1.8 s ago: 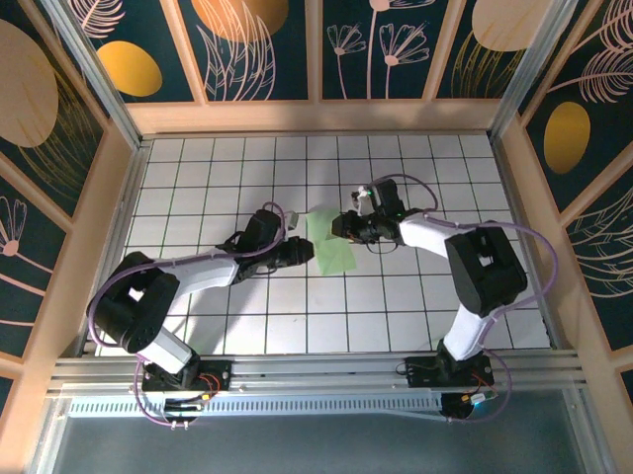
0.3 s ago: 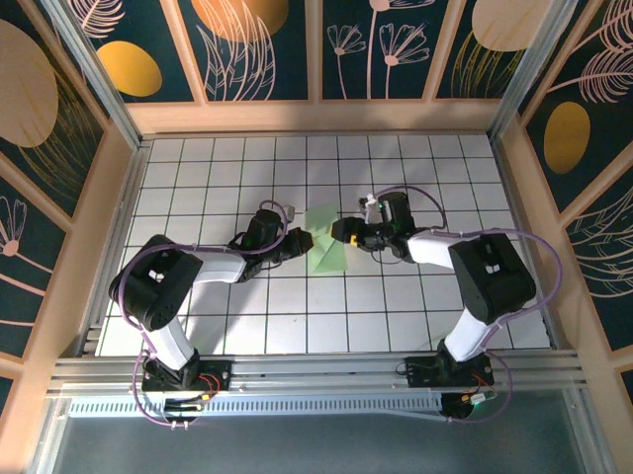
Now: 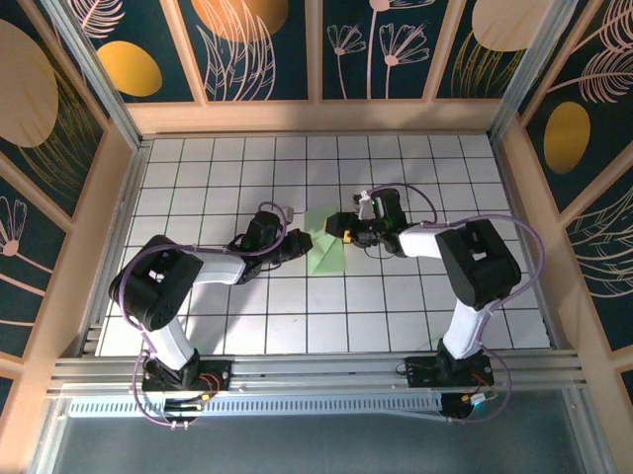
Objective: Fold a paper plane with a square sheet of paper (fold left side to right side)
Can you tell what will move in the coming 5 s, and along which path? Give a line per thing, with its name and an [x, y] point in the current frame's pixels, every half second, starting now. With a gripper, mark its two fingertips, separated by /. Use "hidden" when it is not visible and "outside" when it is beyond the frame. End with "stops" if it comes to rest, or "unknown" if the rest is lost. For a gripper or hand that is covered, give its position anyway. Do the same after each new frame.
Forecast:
green paper sheet: [324, 240] [324, 240] [323, 242] [329, 219] [335, 197] [332, 184] [322, 177] [321, 178] [321, 179] [315, 190] [301, 218]
robot's left gripper: [311, 241]/[311, 241] [310, 241]/[310, 241] [309, 246]/[309, 245] [306, 247]/[309, 245] [279, 227]/[296, 221] [261, 208]/[275, 210] [306, 201]/[313, 208] [316, 199]/[319, 201] [317, 199]/[317, 199] [308, 201]/[309, 201] [297, 226]/[297, 226]
robot's right gripper: [324, 228]/[338, 234] [322, 228]/[332, 233] [320, 233]/[329, 237] [322, 234]/[325, 235] [328, 214]/[328, 214] [353, 169]/[353, 169] [334, 173]/[334, 173] [331, 172]/[331, 172] [331, 176]/[333, 176] [361, 178]/[383, 180] [402, 193]/[436, 203]

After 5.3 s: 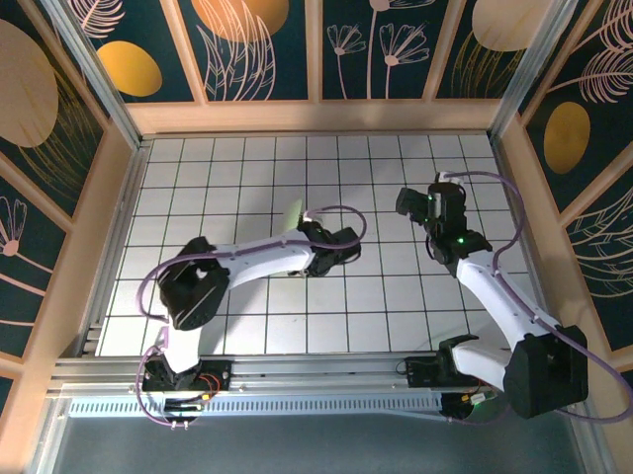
green paper sheet: [294, 237] [309, 243] [323, 250] [327, 252] stops
robot's left gripper: [287, 250]/[287, 250] [309, 266]/[310, 266] [331, 261]/[341, 262] [334, 242]/[351, 240] [300, 229]/[313, 223] [294, 231]/[307, 224] [294, 236]/[307, 230] [302, 251]/[313, 246] [306, 256]/[316, 252] [308, 256]/[316, 253] [312, 254]/[313, 254]
robot's right gripper: [408, 194]/[443, 205] [409, 197]/[442, 209] [405, 196]/[437, 207] [394, 200]/[417, 206] [356, 232]/[356, 232] [344, 249]/[344, 249] stops

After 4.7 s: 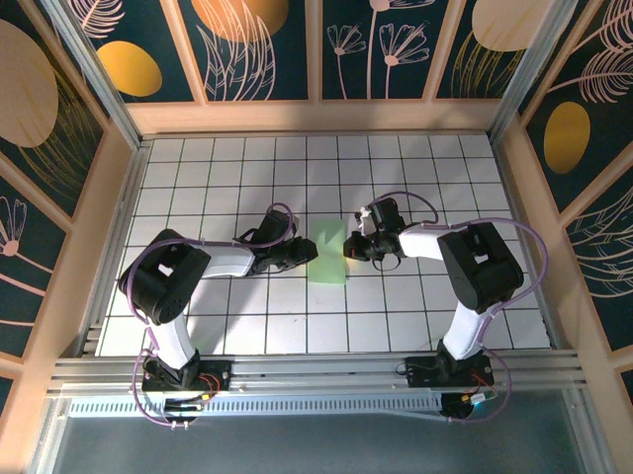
green paper sheet: [327, 252] [329, 250] [324, 253] [321, 255] [321, 255] [320, 256] [319, 258] stops
robot's left gripper: [309, 256]/[315, 253] [313, 251]/[313, 251] [304, 260]/[305, 260] [305, 259]/[305, 259] [305, 259]/[305, 259] [305, 259]/[305, 259] [285, 251]/[294, 245] [304, 233]/[306, 233] [311, 248]/[311, 248] stops
robot's right gripper: [344, 253]/[345, 253] [345, 248]/[349, 249] [324, 257]/[340, 250] [313, 301]/[332, 281] [310, 290]/[326, 272] [312, 276]/[315, 272] [317, 278]/[318, 277] [313, 284]/[313, 284] [312, 286]/[312, 286] [314, 279]/[314, 278] [324, 272]/[324, 272]

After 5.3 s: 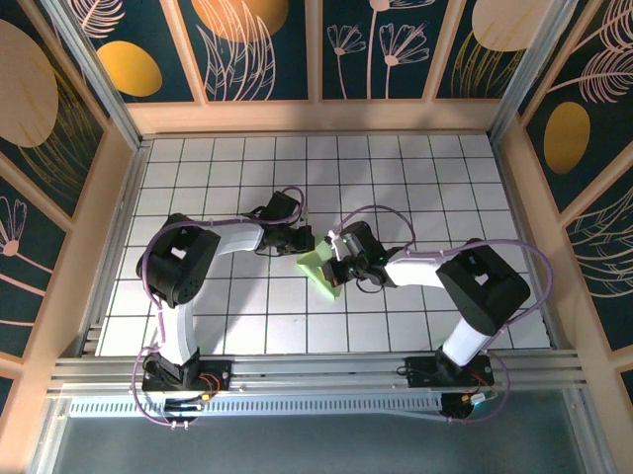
robot's left gripper: [311, 248]/[312, 247] [311, 248]/[312, 247] [311, 247]/[312, 247] [311, 247]/[312, 247] [297, 229]/[298, 229] [312, 262]/[312, 262] [315, 267]/[315, 267] [313, 270]/[313, 270] stops
robot's right gripper: [324, 272]/[324, 272] [325, 272]/[326, 272] [325, 272]/[325, 272] [325, 272]/[325, 272] [325, 272]/[325, 272] [325, 272]/[325, 272] [325, 272]/[325, 272] [325, 272]/[325, 272] [325, 272]/[325, 272] [324, 272]/[327, 271] [328, 261]/[337, 259]

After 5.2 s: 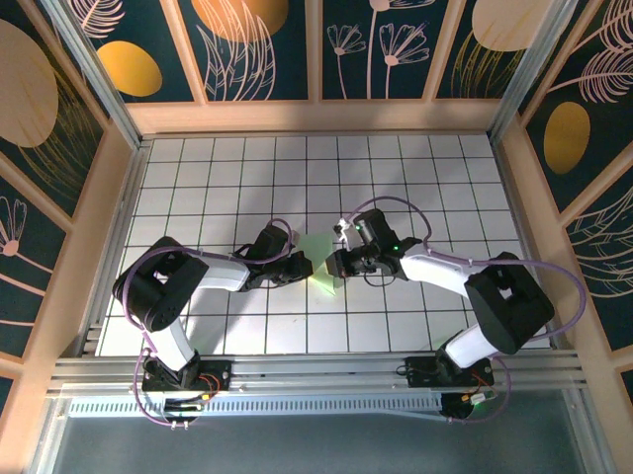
robot's right gripper: [326, 268]/[328, 267] [325, 290]/[325, 290] [324, 295]/[325, 295] [325, 298]/[325, 298] [325, 299]/[325, 299] [330, 299]/[330, 299] [325, 288]/[325, 288] stops

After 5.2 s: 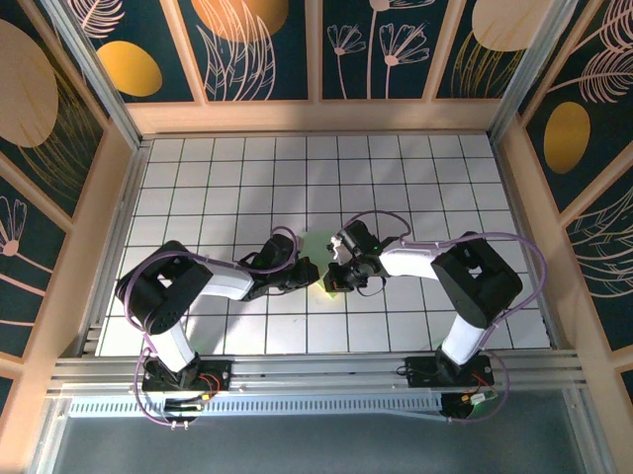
robot's left gripper: [317, 275]/[318, 275] [299, 258]/[299, 258] [282, 246]/[282, 246] [309, 269]/[309, 269] [311, 268]/[311, 268] stops
robot's right gripper: [327, 290]/[328, 290] [327, 290]/[328, 290] [327, 290]/[328, 290] [327, 290]/[328, 290] [327, 290]/[327, 290] [325, 281]/[325, 281] [317, 277]/[318, 277] [318, 281]/[318, 281] [321, 283]/[321, 283] [328, 289]/[328, 289] [332, 294]/[332, 294]

